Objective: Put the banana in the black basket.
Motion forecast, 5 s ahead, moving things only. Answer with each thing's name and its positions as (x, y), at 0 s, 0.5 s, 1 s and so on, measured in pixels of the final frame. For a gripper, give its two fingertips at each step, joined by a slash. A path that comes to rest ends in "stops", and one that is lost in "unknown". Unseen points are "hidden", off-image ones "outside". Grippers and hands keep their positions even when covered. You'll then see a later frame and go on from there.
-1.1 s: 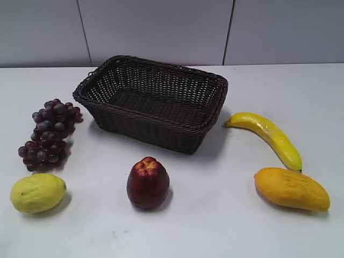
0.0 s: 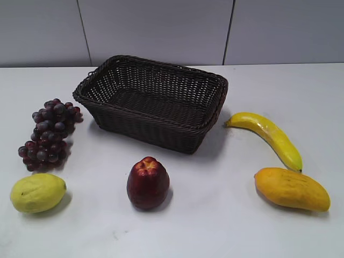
yellow banana: (270, 134) (270, 134) (270, 134) (270, 134) (270, 134) (270, 134) (270, 133) (271, 130) (268, 59) (209, 21) (171, 63)
robot's right gripper: outside outside outside (327, 67)/outside (277, 107)/(307, 98) (265, 134)/(290, 125) (261, 138)/(280, 131) (265, 136)/(278, 131) (282, 69)/(297, 63) (205, 21)/(219, 13) (165, 74)/(177, 66)

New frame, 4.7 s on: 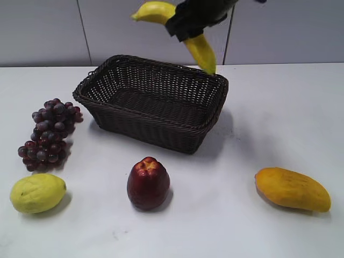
yellow banana: (184, 29) (164, 81) (153, 97) (151, 101) stops
robot's right gripper: (181, 35)/(195, 27) (163, 86)/(174, 78) (156, 93)/(177, 78) (181, 39)/(207, 26) outside outside outside outside stops

